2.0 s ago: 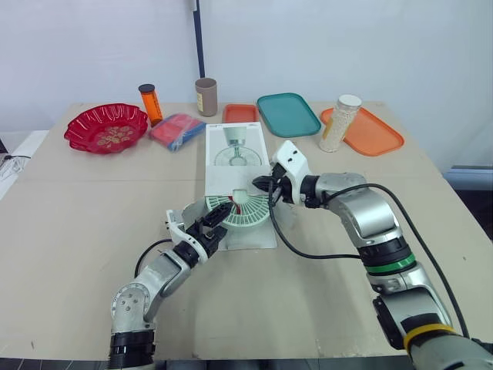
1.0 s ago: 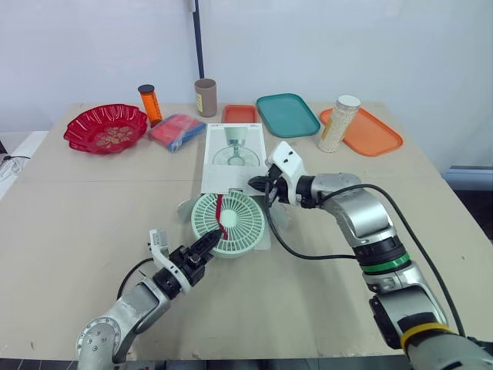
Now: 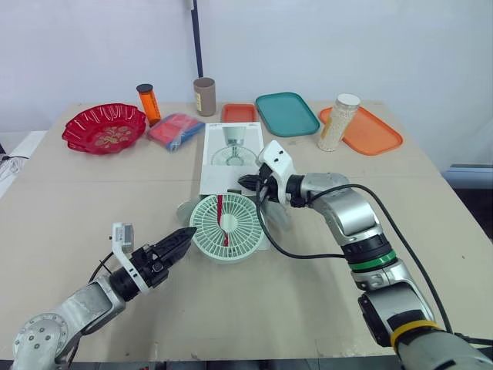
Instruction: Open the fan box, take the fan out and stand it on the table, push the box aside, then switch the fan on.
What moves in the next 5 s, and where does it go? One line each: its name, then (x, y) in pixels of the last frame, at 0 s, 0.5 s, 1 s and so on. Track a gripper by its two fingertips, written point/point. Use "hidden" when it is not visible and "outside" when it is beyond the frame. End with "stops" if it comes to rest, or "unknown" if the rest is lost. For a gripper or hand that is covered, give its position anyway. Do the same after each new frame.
mint green desk fan: (230, 216) (230, 216) (231, 219) (232, 233) (230, 233) (225, 234) stops
left gripper: (196, 227)/(194, 230) (204, 223)/(199, 239) (208, 232)/(202, 247) (207, 248)/(203, 261) (198, 234)/(195, 240) (160, 260)/(175, 264) (141, 223)/(158, 257) (159, 224)/(165, 256) (184, 231)/(183, 255) (194, 233)/(190, 254) (204, 236)/(198, 252)
right gripper: (239, 179)/(238, 182) (244, 180)/(243, 183) (246, 180)/(245, 183) (246, 180)/(245, 183) (245, 180)/(244, 183) (245, 177)/(244, 180) (242, 174)/(241, 177) (243, 178)/(242, 181) (252, 196)/(251, 199) (263, 206)/(262, 209) (274, 217)/(273, 220)

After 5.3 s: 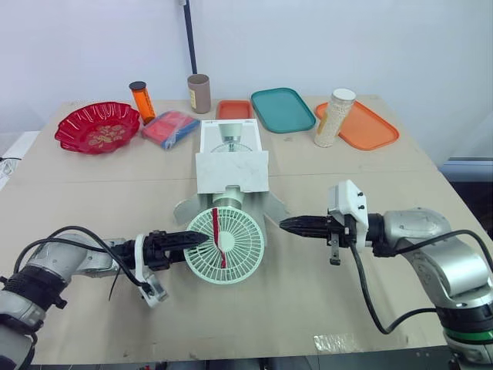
mint green desk fan: (226, 232) (227, 234) (226, 247) (223, 233) (214, 215) (193, 204) (153, 195) (105, 178) (85, 174) stops
left gripper: (210, 237)/(202, 251) (210, 247)/(203, 257) (204, 255)/(197, 276) (198, 221)/(200, 252) (183, 202)/(197, 232) (156, 195)/(179, 219) (112, 189)/(141, 207) (62, 175)/(95, 188) (41, 171)/(76, 182) (33, 149)/(72, 162) (20, 109)/(67, 127)
right gripper: (280, 223)/(280, 226) (280, 223)/(280, 226) (278, 225)/(277, 228) (270, 228)/(269, 231) (266, 225)/(265, 228) (260, 222)/(260, 225) (254, 215)/(253, 218) stops

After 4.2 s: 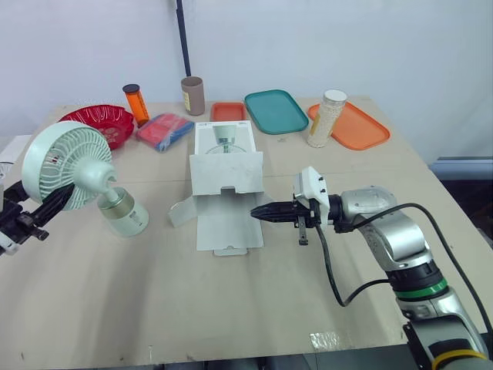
white cardboard fan box: (226, 181) (227, 181) (228, 181) (227, 181) (226, 181) (226, 181) (232, 178) (262, 185) (330, 197) (365, 203) (358, 203)
left gripper: (41, 173)/(75, 183) (28, 133)/(70, 148) (14, 93)/(64, 113) (53, 122)/(97, 145) (126, 196)/(154, 222) (160, 223)/(183, 250) (166, 230)/(189, 256) (168, 235)/(189, 262) (177, 234)/(195, 260) (181, 235)/(198, 261) (182, 232)/(199, 258)
right gripper: (251, 211)/(250, 214) (251, 212)/(250, 215) (250, 213)/(250, 216) (257, 201)/(250, 211) (268, 181)/(251, 201) (270, 181)/(249, 200) (265, 192)/(261, 195) (305, 191)/(301, 198) (374, 204)/(371, 209) (414, 214)/(402, 229) (434, 181)/(402, 203)

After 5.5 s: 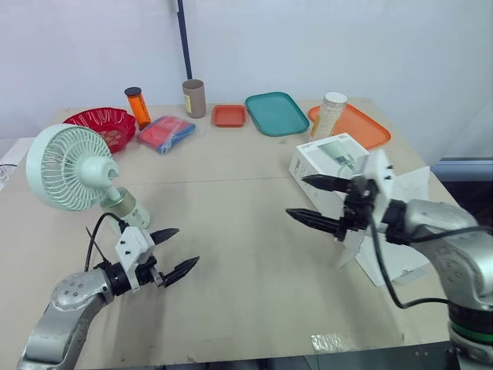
mint green desk fan: (86, 179) (86, 179) (87, 178) (87, 178) (88, 178) (88, 180) (108, 181) (143, 170) (173, 159) stops
left gripper: (180, 230)/(200, 257) (153, 237)/(182, 259) (110, 226)/(147, 241) (68, 214)/(112, 223) (42, 205)/(89, 210) (50, 195)/(88, 197) (72, 192)/(106, 192) (111, 178)/(140, 180) (145, 164)/(171, 168) (146, 164)/(172, 167) (144, 167)/(169, 170)
right gripper: (301, 178)/(285, 210) (256, 192)/(246, 224) (245, 193)/(236, 226) (233, 193)/(226, 227) (227, 194)/(221, 228) (227, 194)/(220, 229) (224, 183)/(212, 212) (218, 172)/(201, 196) (211, 163)/(189, 183) (197, 161)/(177, 179) (195, 168)/(186, 176)

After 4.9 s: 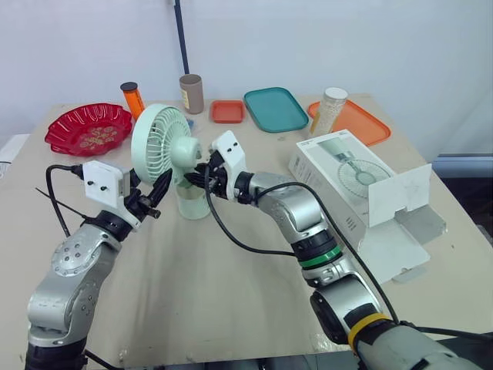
mint green desk fan: (173, 159) (185, 166) (197, 172) (213, 187) (222, 212) (222, 218) (220, 218) (220, 219) (219, 219) (219, 219) (218, 188)
left gripper: (146, 165)/(172, 168) (138, 173)/(160, 179) (130, 182)/(147, 191) (154, 209)/(161, 214) (196, 230)/(198, 232) (212, 243)/(214, 245) (216, 246)/(217, 248) (216, 246)/(218, 248) (216, 246)/(218, 248) (216, 246)/(218, 248) (169, 235)/(171, 237)
right gripper: (193, 166)/(183, 175) (202, 172)/(195, 182) (212, 177)/(206, 190) (226, 190)/(222, 203) (234, 212)/(230, 225) (233, 218)/(229, 230) (232, 218)/(228, 231) (231, 219)/(228, 231) (231, 219)/(227, 231) (231, 219)/(227, 231) (230, 192)/(225, 203)

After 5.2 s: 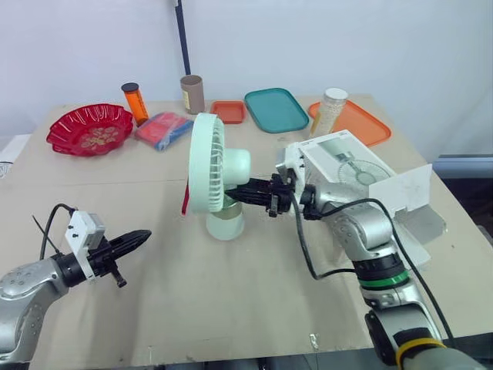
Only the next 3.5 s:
mint green desk fan: (218, 176) (210, 173) stops
left gripper: (149, 231)/(152, 233) (151, 234)/(153, 236) (158, 237)/(160, 240) (157, 225)/(168, 234) (157, 212)/(176, 228) (154, 206)/(177, 225) (149, 206)/(173, 224) (146, 206)/(171, 224)
right gripper: (230, 181)/(224, 192) (223, 177)/(218, 187) (221, 177)/(215, 195) (249, 184)/(237, 203) (277, 191)/(259, 212) (287, 194)/(267, 216) stops

